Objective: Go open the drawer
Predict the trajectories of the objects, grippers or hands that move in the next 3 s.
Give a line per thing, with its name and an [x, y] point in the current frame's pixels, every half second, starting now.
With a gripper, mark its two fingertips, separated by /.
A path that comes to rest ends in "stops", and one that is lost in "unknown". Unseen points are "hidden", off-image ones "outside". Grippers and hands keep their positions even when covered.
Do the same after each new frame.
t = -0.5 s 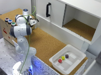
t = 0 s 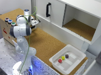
wooden drawer with black handle: [21, 26] [23, 27] [24, 28] [26, 30] [28, 31] stops
gripper: [29, 27]/[29, 27] [32, 29]/[32, 29] [34, 30]/[34, 30] [36, 32]/[36, 32] [39, 33]/[39, 33] [38, 31]/[38, 31] [37, 30]/[37, 30]

